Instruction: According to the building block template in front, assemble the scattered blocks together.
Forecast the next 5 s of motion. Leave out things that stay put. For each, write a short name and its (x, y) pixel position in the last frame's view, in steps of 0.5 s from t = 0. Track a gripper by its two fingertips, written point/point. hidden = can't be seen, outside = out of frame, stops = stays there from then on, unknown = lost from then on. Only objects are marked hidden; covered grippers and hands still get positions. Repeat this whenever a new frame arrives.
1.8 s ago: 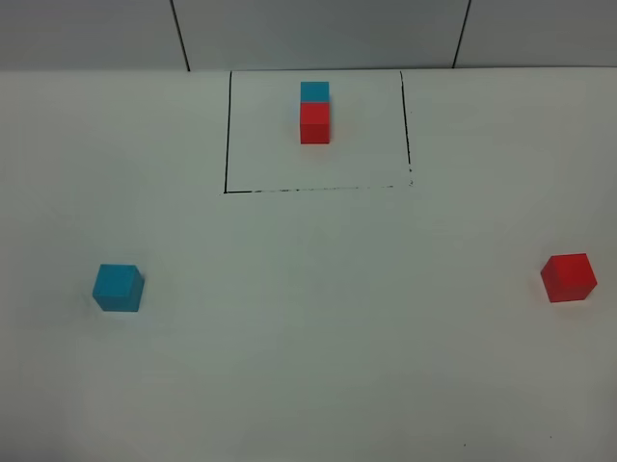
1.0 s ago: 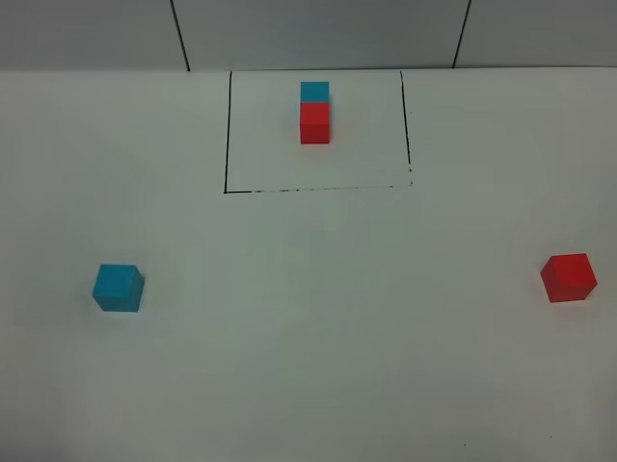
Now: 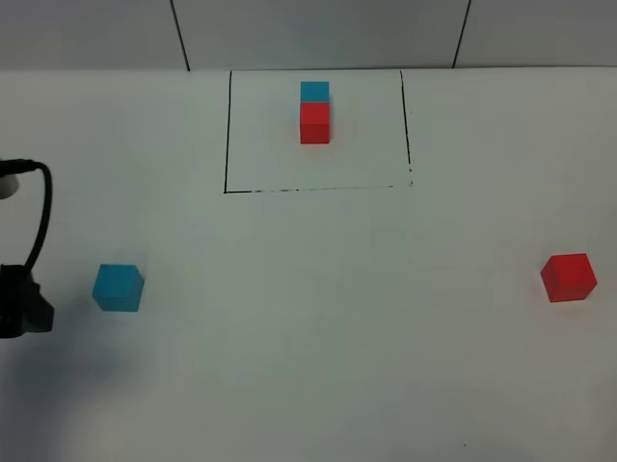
blue cube: (119, 288) (119, 288) (119, 288) (119, 288) (119, 287) (119, 280) (209, 229) (301, 223) (315, 230) (317, 233) (320, 236)
left gripper: (48, 322)/(0, 327) (107, 299)/(22, 296) (114, 294)/(31, 293) (126, 291)/(47, 292) (148, 296)/(75, 294) (142, 290)/(95, 288) (236, 248)/(199, 225) (315, 249)/(295, 219) (313, 257)/(315, 221) (316, 253)/(316, 214) (321, 248)/(318, 205)

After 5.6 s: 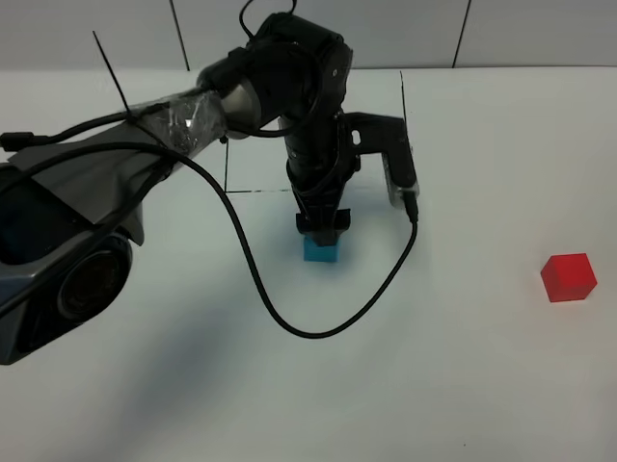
left gripper: (326, 242)/(319, 195) (236, 177)/(197, 138) (182, 139)/(123, 104) outside outside outside outside outside outside outside outside

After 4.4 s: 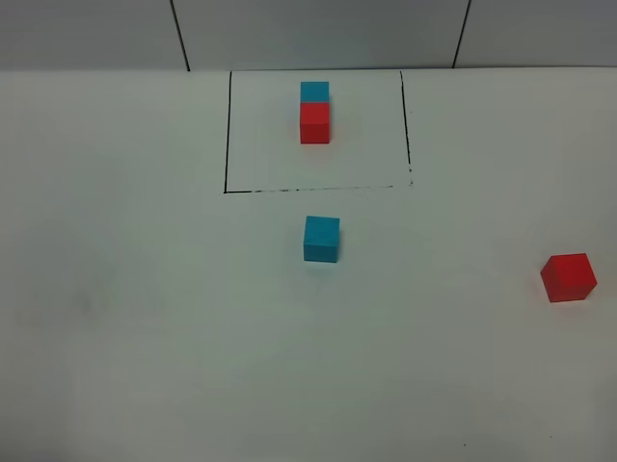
red cube: (569, 277) (569, 277) (569, 277) (569, 277) (569, 277) (569, 277) (569, 277) (565, 273) (501, 252) (394, 235) (373, 240)
right gripper: outside outside outside (564, 329)/(615, 337) (544, 298)/(611, 296) (532, 281)/(609, 272) (537, 289)/(610, 278) (541, 286)/(598, 274) (494, 255)/(520, 266) (397, 225)/(402, 268) (378, 230)/(379, 273)

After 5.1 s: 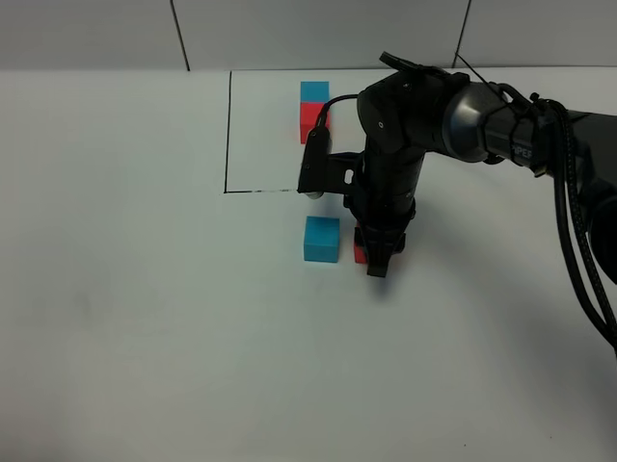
red cube: (371, 241) (366, 241) (360, 241) (356, 241) stops
right gripper: (376, 231)/(377, 274) (371, 232)/(372, 275) (366, 232)/(367, 277) (363, 233)/(363, 278) (362, 233)/(365, 278) (362, 233)/(365, 278) (361, 221)/(366, 270) (416, 185)/(421, 222) (477, 214)/(500, 241) (479, 241)/(506, 268) (367, 210)/(372, 263)

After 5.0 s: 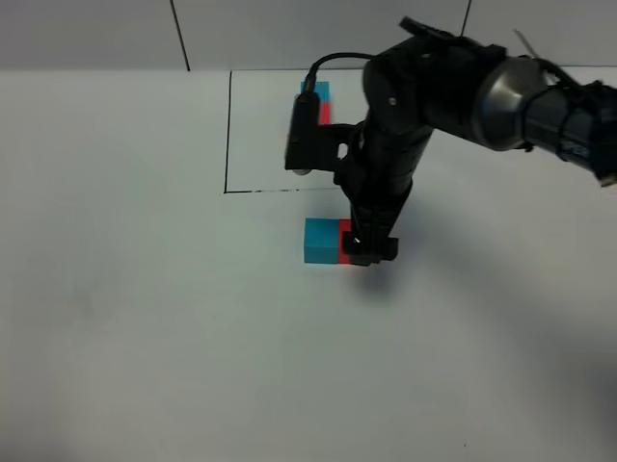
blue cube: (321, 241) (321, 241) (321, 241) (322, 236) hidden hidden hidden (336, 219) stops
red cube: (355, 242) (355, 242) (355, 242) (356, 238) (352, 234) (338, 242) (338, 247) stops
right gripper: (358, 208)/(362, 263) (341, 206)/(343, 266) (339, 212)/(339, 274) (341, 226)/(339, 274) (329, 231)/(355, 228) (315, 238)/(355, 229) (315, 243)/(357, 240) (305, 246)/(371, 240) (288, 232)/(374, 223) (356, 199)/(441, 195) (493, 184)/(574, 184)

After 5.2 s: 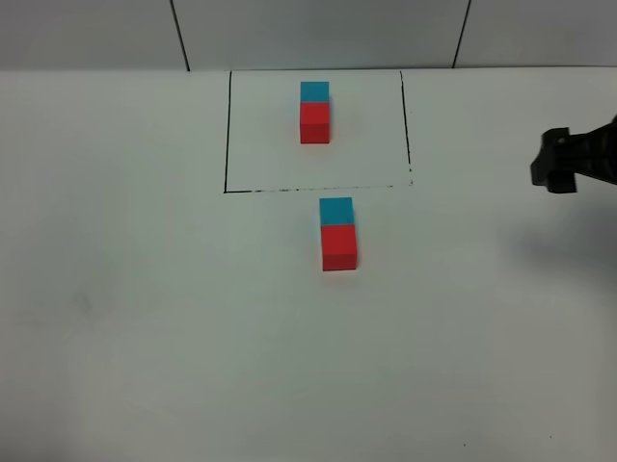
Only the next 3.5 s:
right gripper: (537, 179)/(615, 181) (593, 239)/(615, 248) outside outside outside outside outside outside

